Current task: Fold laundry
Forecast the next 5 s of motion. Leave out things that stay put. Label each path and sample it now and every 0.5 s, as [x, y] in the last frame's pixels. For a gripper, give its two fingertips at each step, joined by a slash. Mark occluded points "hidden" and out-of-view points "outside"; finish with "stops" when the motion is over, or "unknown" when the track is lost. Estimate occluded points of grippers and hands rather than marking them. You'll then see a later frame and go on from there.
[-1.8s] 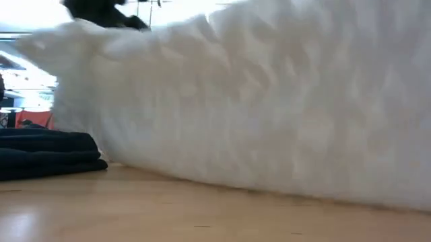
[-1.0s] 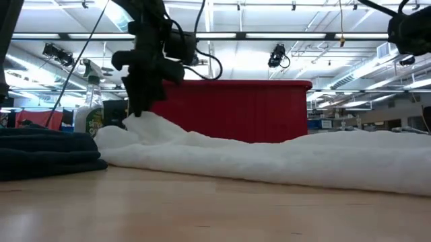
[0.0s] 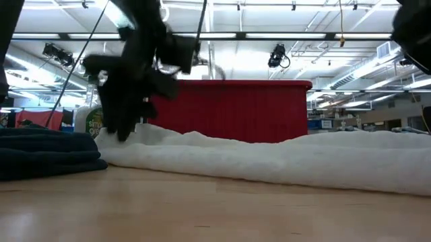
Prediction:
white towel: [269, 160] [267, 160] [266, 161] [266, 161] [266, 161] [266, 160] [263, 156] [260, 149] stops
robot's left gripper: [120, 141]/[109, 134] [76, 145]/[71, 140] [124, 107]/[119, 97] [166, 101]/[151, 94] [157, 107]/[142, 100] [153, 109]/[141, 103] [166, 107]/[154, 103] [162, 129]/[151, 128] [173, 129]/[165, 127] [173, 149]/[168, 150] [154, 127]/[154, 127]
robot's right gripper: outside outside outside [291, 110]/[287, 114] [202, 148]/[203, 146] [207, 132]/[207, 132] [211, 105]/[212, 105] [223, 73]/[223, 73] [220, 78]/[221, 79] [215, 77]/[216, 77] [228, 82]/[229, 83]

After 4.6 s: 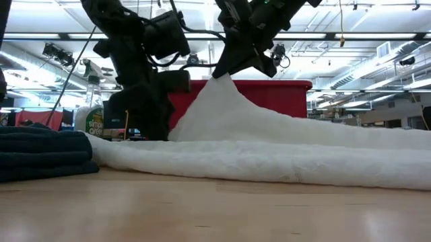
white towel: [264, 149] [262, 152] [260, 155] [257, 158] [251, 160] [246, 163] [245, 163] [244, 163] [244, 163] [244, 161] [245, 154]
dark teal towel: [43, 155] [43, 155] [43, 155] [40, 154] [31, 154] [23, 154] [20, 154] stops
robot's left gripper: [171, 152]/[168, 153] [147, 117]/[147, 117] [111, 132]/[108, 131] [123, 120]/[112, 113] [158, 156]/[155, 153] [135, 130]/[137, 119] [183, 124]/[188, 115] [185, 154]/[188, 150] [184, 156]/[184, 156] [180, 150]/[180, 149] [178, 143]/[178, 143]
robot's right gripper: [216, 78]/[217, 78] [229, 79]/[230, 80] [212, 105]/[217, 110] [265, 105]/[281, 116] [371, 137]/[375, 138] [363, 127]/[364, 136] [320, 103]/[327, 107] [327, 109]/[338, 113] [393, 140]/[400, 137] [391, 161]/[399, 155] [394, 157]/[394, 157]

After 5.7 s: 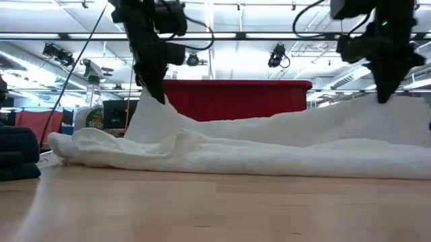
white towel: [255, 142] [251, 139] [242, 145] [242, 150] [240, 153] [246, 155] [267, 160] [294, 168] [310, 173] stops
robot's left gripper: [162, 104]/[162, 104] [134, 99]/[134, 99] [125, 99]/[126, 97] [152, 100]/[156, 96] [163, 151]/[167, 150] [163, 165]/[165, 164] [184, 156]/[186, 157] [196, 127]/[198, 125] [213, 59]/[209, 49] [198, 31]/outside [227, 146]/[195, 160]
robot's right gripper: [385, 103]/[386, 103] outside outside outside [403, 149]/[412, 150] [427, 171]/outside outside [411, 154]/outside [369, 26]/[362, 50] outside outside

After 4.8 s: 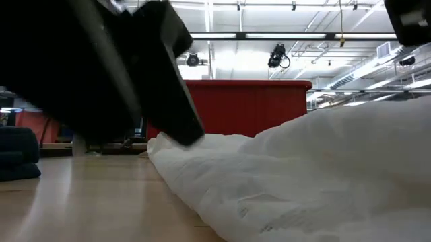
white towel: [310, 173] [315, 172] [308, 137] [270, 114] [224, 119] [214, 137] [209, 140] [209, 141] [206, 145] stops
robot's left gripper: [195, 139]/[125, 134] [248, 184]/[230, 207] [281, 171]/[281, 171] [260, 30]/[261, 26] [161, 53]/[168, 43] [163, 9]/outside [198, 31]/[206, 11] [205, 110]/[215, 100] [159, 120]/[166, 117] [149, 99]/[154, 95] [176, 64]/[181, 53]
robot's right gripper: outside outside outside [330, 11]/[327, 16] [257, 110]/[257, 112] [227, 118]/[229, 123] [208, 89]/[215, 110] [226, 69]/[231, 90] [250, 82]/[256, 97] [240, 70]/[240, 85] [219, 102]/[221, 110]

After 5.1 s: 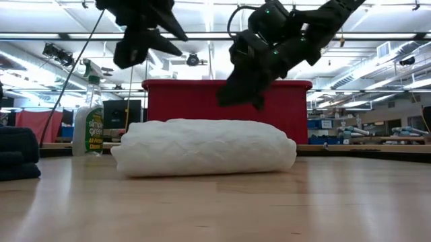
white towel: [204, 148] [204, 148] [204, 148] [203, 151] [225, 81] [222, 130] [217, 136] [222, 139] [220, 141] [207, 144] [201, 143]
robot's left gripper: [182, 55]/[188, 42] [189, 48]/[195, 27] [168, 147]/[171, 145] [160, 171]/[165, 176] outside [185, 93]/[185, 93] [200, 113]/[201, 112] [210, 126]/[211, 126] [199, 117]/[205, 111] [168, 62]/[176, 49] [65, 62]/[73, 50]
robot's right gripper: [216, 97]/[218, 105] [252, 70]/[243, 82] [287, 125]/[255, 119] [276, 172]/[269, 168] [306, 4]/[303, 11] [253, 103]/[254, 105] [245, 107]/[252, 115] [227, 60]/[232, 74] [213, 132]/[217, 135] [189, 148]/[191, 150] [173, 83]/[174, 88]

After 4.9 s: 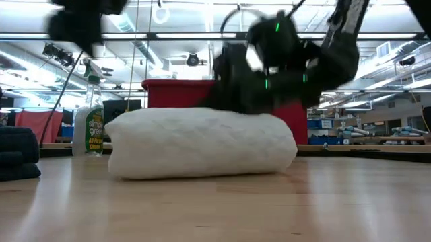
white towel: [201, 143] [201, 143] [201, 143] [201, 143] [201, 143] [201, 143] [201, 143] [201, 144] [201, 145] [199, 146] [189, 148]
dark teal towel: [17, 153] [17, 153] [14, 155] [22, 136] [47, 84] [73, 32] [147, 55] [194, 80] [199, 95] [196, 98] [185, 101]
robot's left gripper: [95, 60]/[102, 46] outside/[6, 100] outside outside [9, 120]/[12, 118] [97, 4]/outside [188, 9]/[191, 2] [198, 91]/[206, 82] [202, 75]/[223, 51] [191, 78]/[201, 55] [179, 131]/[190, 117]
robot's right gripper: [175, 119]/[176, 122] [191, 43]/[191, 49] [199, 53]/[200, 59] [203, 61]/[203, 68] [210, 47]/[211, 54] [243, 20]/[243, 27] [276, 31]/[276, 36] [278, 36]/[279, 41] [277, 47]/[278, 52] [217, 71]/[217, 74] [215, 83]/[215, 85]

